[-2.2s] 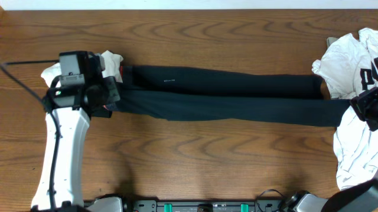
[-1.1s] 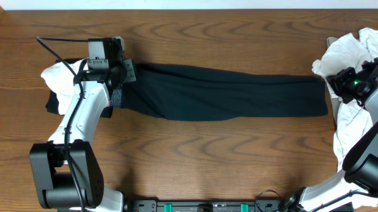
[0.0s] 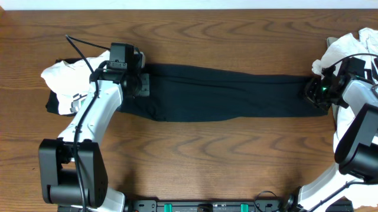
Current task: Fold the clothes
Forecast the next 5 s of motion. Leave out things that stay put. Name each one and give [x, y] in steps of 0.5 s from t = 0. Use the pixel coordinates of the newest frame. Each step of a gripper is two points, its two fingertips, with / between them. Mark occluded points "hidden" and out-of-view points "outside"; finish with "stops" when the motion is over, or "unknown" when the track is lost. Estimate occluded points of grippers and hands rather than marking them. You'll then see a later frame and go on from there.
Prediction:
black leggings with red-trimmed waistband: [210, 94] [210, 94] [210, 94] [210, 94] [211, 95] [231, 93] [231, 92] [216, 92] [207, 92] stops
robot's left gripper: [138, 87]/[150, 87] [138, 90]/[150, 90] [137, 90]/[150, 90] [137, 90]/[150, 90] [137, 90]/[150, 90] [137, 90]/[150, 90] [133, 84]/[146, 83] [126, 83]/[141, 82] stops
robot's right gripper: [298, 95]/[300, 97] [318, 86]/[326, 94] [320, 89]/[333, 101] [302, 88]/[312, 94] [310, 95]/[310, 95] [343, 85]/[343, 85] [315, 76]/[315, 76] [250, 76]/[250, 76] [213, 84]/[213, 84] [204, 86]/[215, 86] [232, 83]/[232, 83]

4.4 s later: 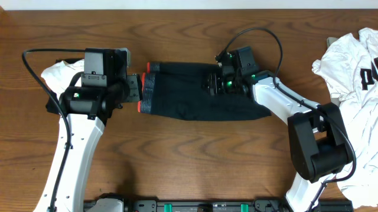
black leggings with red-trimmed waistband: [206, 91] [206, 91] [206, 91] [206, 91] [206, 91] [206, 91] [209, 91] [192, 95] [183, 95] [180, 94] [187, 91]
robot's left gripper: [126, 85]/[141, 84] [126, 85]/[141, 84] [124, 87]/[140, 86] [135, 95]/[154, 92] [127, 97]/[147, 88] [141, 99]/[157, 90] [154, 98]/[160, 95] [134, 94]/[135, 94] [152, 81]/[153, 81] [179, 82]/[180, 82] [193, 81]/[201, 83]
robot's right gripper: [202, 86]/[214, 86] [236, 78]/[237, 79] [190, 95]/[190, 95] [212, 67]/[221, 65] [253, 76]/[264, 76] [254, 77]/[264, 77] stops

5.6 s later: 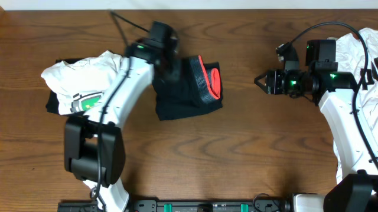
black leggings with red-trimmed waistband: [188, 89] [188, 89] [198, 97] [198, 97] [198, 97] [198, 97] [201, 100] [188, 104] [190, 112] [191, 120] [187, 122]
robot's left gripper: [169, 74]/[178, 74] [191, 86]/[195, 86] [216, 103]/[219, 104] [161, 85]/[180, 84] [159, 100]/[176, 93] [161, 100]/[177, 93] [144, 103]/[160, 94] [125, 96]/[146, 88] [124, 100]/[145, 90] [123, 102]/[144, 92] [121, 102]/[142, 92]
robot's right gripper: [255, 81]/[264, 81] [255, 81]/[263, 81] [255, 82]/[263, 82] [252, 82]/[265, 83] [220, 89]/[224, 88] [213, 104]/[216, 103] [214, 114]/[217, 114] [197, 98]/[201, 96] [212, 97]/[215, 95] [220, 129]/[222, 128] [212, 109]/[212, 109]

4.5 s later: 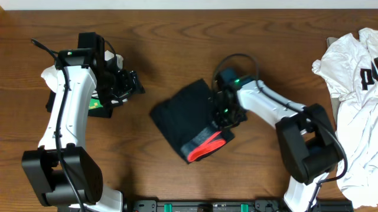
black leggings with red-trimmed waistband: [191, 121] [187, 122] [185, 122] [201, 110] [208, 104] [209, 104] [210, 105] [211, 106] [204, 107] [167, 98] [128, 80]
robot's left gripper: [123, 102]/[144, 92] [121, 102]/[142, 92] [120, 101]/[141, 90] [120, 101]/[141, 90] [152, 101]/[171, 92] [176, 106]/[194, 99] [192, 107]/[201, 101] [199, 107]/[206, 104] [199, 110]/[200, 110] [158, 93]/[159, 93] [123, 67]/[124, 67]
robot's right gripper: [218, 130]/[220, 130] [210, 107]/[210, 107] [183, 110]/[183, 110] [214, 94]/[214, 94] [216, 94]/[216, 94] [216, 94]/[216, 94] [216, 95]/[217, 95] [217, 97]/[218, 96] [227, 98]/[227, 98] [244, 71]/[245, 71] [243, 74]/[244, 74]

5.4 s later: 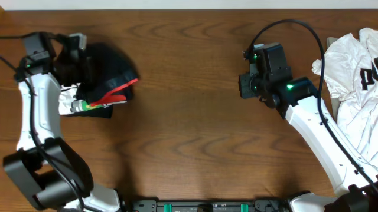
black leggings with red-trimmed waistband: [105, 75] [90, 80] [83, 82] stops
robot's left gripper: [94, 69]/[95, 69] [54, 85]/[73, 77] [28, 84]/[52, 69] [80, 111]/[110, 107] [74, 147]/[114, 142] [73, 147]/[113, 142] [73, 147]/[113, 142] [73, 147]/[113, 142] [73, 147]/[113, 142] [73, 147]/[113, 142] [66, 142]/[108, 136]
robot's right gripper: [245, 80]/[245, 80] [246, 84]/[246, 84] [245, 84]/[246, 84] [241, 82]/[259, 77] [263, 119]/[297, 106] [265, 139]/[298, 126] [280, 143]/[316, 138] [285, 128]/[318, 132] [273, 127]/[303, 128] stops

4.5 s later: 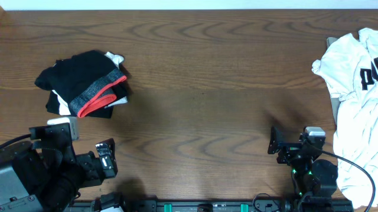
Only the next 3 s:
robot's left gripper: [73, 147]/[113, 142] [66, 142]/[108, 136] [91, 119]/[129, 124] [117, 129]/[148, 137] [124, 132]/[152, 140] stops

